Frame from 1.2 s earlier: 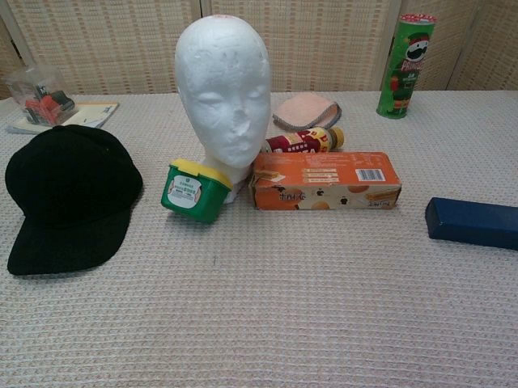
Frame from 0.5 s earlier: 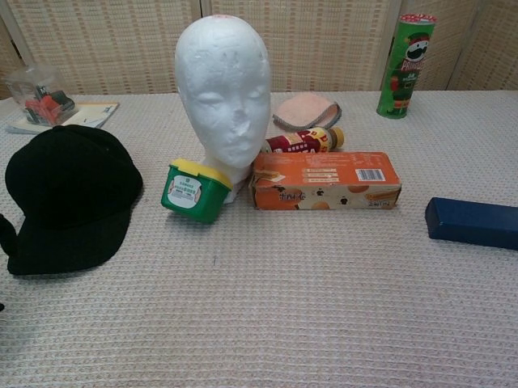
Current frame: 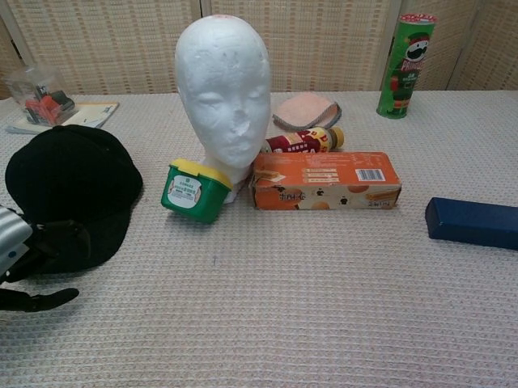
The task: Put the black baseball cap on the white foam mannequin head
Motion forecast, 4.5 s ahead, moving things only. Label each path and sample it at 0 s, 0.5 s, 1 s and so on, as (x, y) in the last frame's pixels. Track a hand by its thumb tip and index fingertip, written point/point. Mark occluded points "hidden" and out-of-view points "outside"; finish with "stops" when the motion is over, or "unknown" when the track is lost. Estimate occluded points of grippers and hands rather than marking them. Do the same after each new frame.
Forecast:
black baseball cap: (71, 198) (71, 198) (71, 198) (70, 180) (62, 106) (74, 29) (164, 7) (221, 41) (221, 58) (221, 60)
five-fingered robot hand: (76, 293)/(86, 252) (71, 276)/(86, 234) (61, 269)/(68, 257) (43, 240)/(48, 230) outside outside outside (181, 90)/(190, 74) (134, 128)/(130, 80) outside

